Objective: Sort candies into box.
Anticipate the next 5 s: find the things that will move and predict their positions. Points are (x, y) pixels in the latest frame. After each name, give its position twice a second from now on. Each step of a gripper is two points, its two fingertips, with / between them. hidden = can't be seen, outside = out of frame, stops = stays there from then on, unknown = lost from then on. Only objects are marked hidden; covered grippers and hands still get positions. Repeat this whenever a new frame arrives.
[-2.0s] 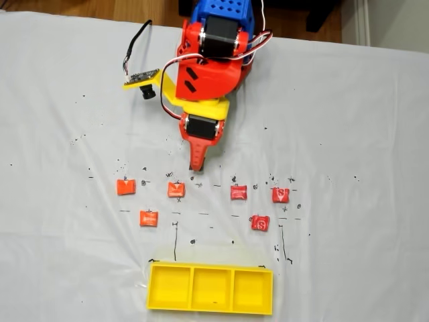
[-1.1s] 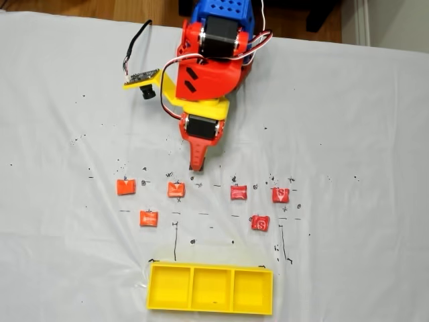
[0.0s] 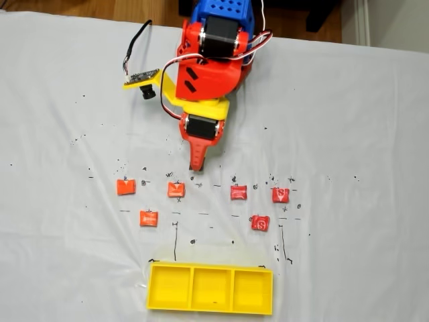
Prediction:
gripper: (213, 167)/(213, 167) (223, 164)/(223, 164) (234, 149)/(234, 149) (269, 156)/(269, 156) (323, 180)/(323, 180) (323, 192)/(286, 200) (319, 197)/(267, 208) (316, 201)/(264, 211) (315, 197)/(266, 208) (315, 196)/(283, 204) (318, 197)/(306, 200)

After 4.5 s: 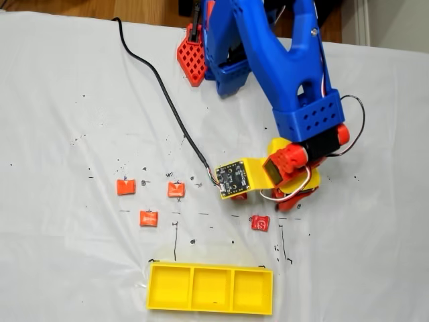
red wrapped candy: (280, 195) hidden hidden hidden hidden hidden hidden hidden hidden hidden (256, 296)
gripper: (315, 196)/(283, 204) (318, 197)/(306, 200) (303, 233)/(288, 236) (288, 292)/(273, 293) (282, 306)/(267, 307) (288, 307)/(273, 308) (288, 310)/(274, 311) (287, 319)/(272, 319) (284, 315)/(260, 315) (283, 309)/(235, 311) (282, 297)/(282, 297)

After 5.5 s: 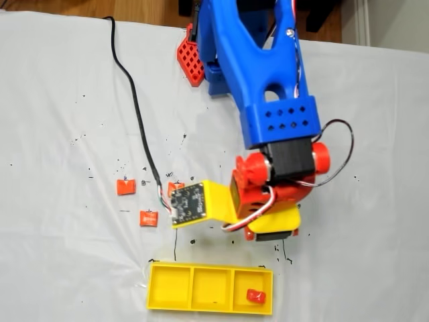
gripper: (284, 244)/(284, 244) (286, 228)/(257, 235) (284, 225)/(238, 237) (293, 236)/(251, 247) (291, 237)/(259, 246) (289, 245)/(277, 247) (271, 276)/(257, 277) (245, 307)/(232, 309) (244, 312)/(231, 314) (239, 307)/(227, 310) (239, 308)/(201, 318)

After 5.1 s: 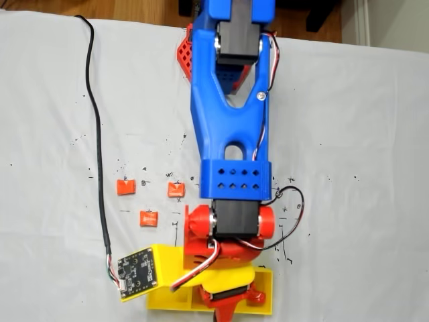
gripper: (239, 306)/(195, 317) (234, 302)/(221, 306) (241, 263)/(241, 263) (252, 207)/(251, 207) (254, 202)/(225, 210) (257, 196)/(212, 208) (265, 202)/(218, 214) (264, 201)/(217, 214) (267, 207)/(250, 211) (253, 208)/(241, 211) (196, 263)/(181, 263)

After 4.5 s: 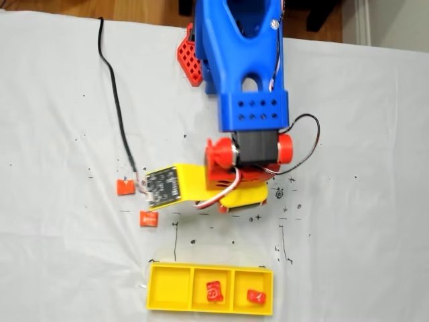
gripper: (253, 208)/(241, 211) (196, 263)/(181, 263) (189, 289)/(175, 289) (191, 302)/(178, 303) (192, 305)/(160, 306) (193, 293)/(160, 295) (192, 263)/(192, 263) (193, 206)/(193, 206) (186, 194)/(147, 201) (191, 190)/(145, 200) (190, 203)/(146, 212)

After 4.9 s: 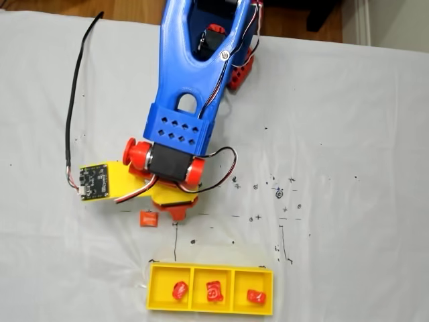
gripper: (192, 200)/(146, 209) (191, 203)/(151, 212) (190, 207)/(153, 216) (192, 205)/(180, 208) (201, 221)/(187, 222) (246, 266)/(231, 266) (281, 298)/(265, 298) (280, 311)/(266, 311) (285, 312)/(270, 312) (286, 310)/(272, 311) (285, 307)/(227, 312)

